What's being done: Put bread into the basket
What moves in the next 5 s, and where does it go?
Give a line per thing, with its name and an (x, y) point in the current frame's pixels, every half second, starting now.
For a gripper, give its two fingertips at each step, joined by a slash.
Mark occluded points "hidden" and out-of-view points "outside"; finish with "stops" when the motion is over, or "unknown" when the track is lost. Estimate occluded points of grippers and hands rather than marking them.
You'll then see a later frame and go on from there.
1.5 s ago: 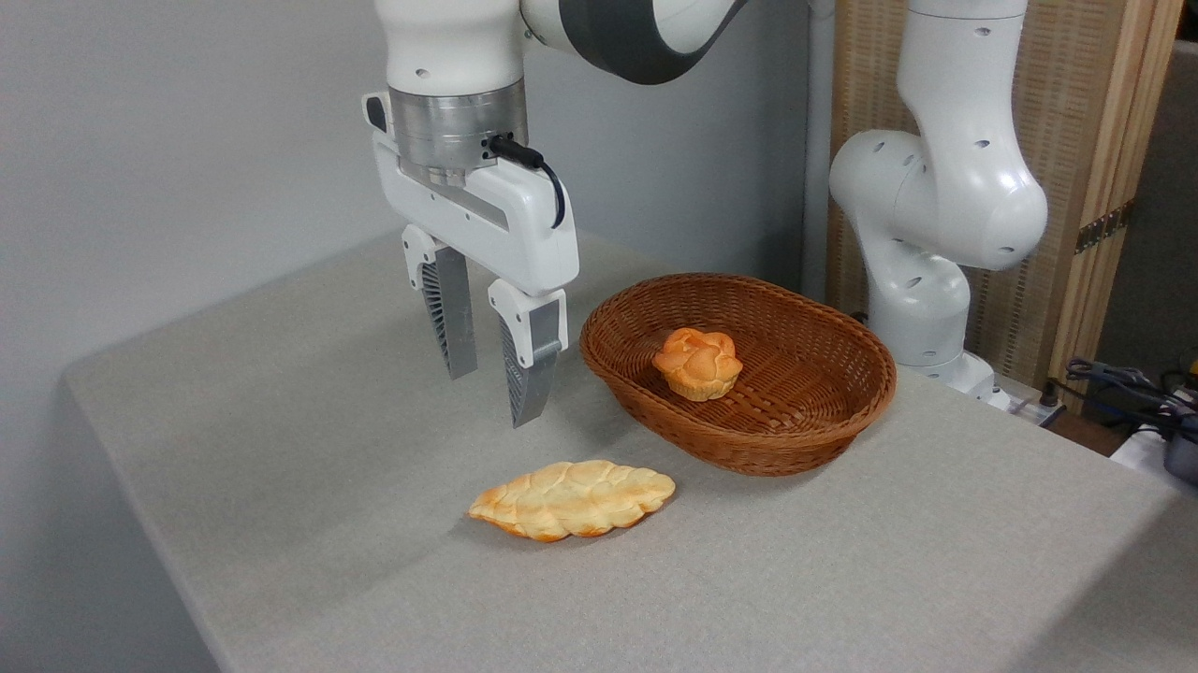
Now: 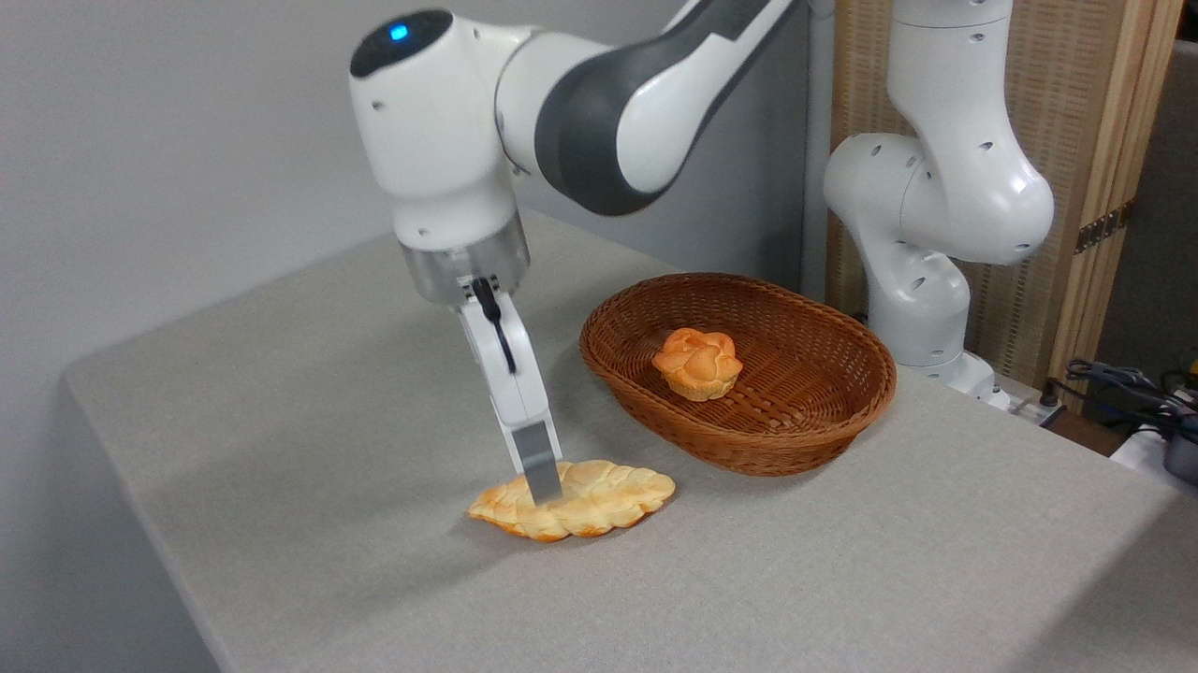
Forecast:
long braided bread: (571, 499) (571, 503) (571, 506) (569, 506) (564, 501) (577, 451) (614, 336) (640, 277) (647, 276) (663, 310) (666, 318)
robot gripper: (548, 503)/(533, 451) (562, 521)/(551, 463) (576, 539)/(568, 475) (582, 544)/(577, 480) (577, 530)/(573, 473) (589, 476)/(585, 424) (626, 362)/(620, 312) (653, 302)/(646, 256) (660, 305)/(654, 248) (662, 311)/(655, 247) (599, 341)/(578, 282)

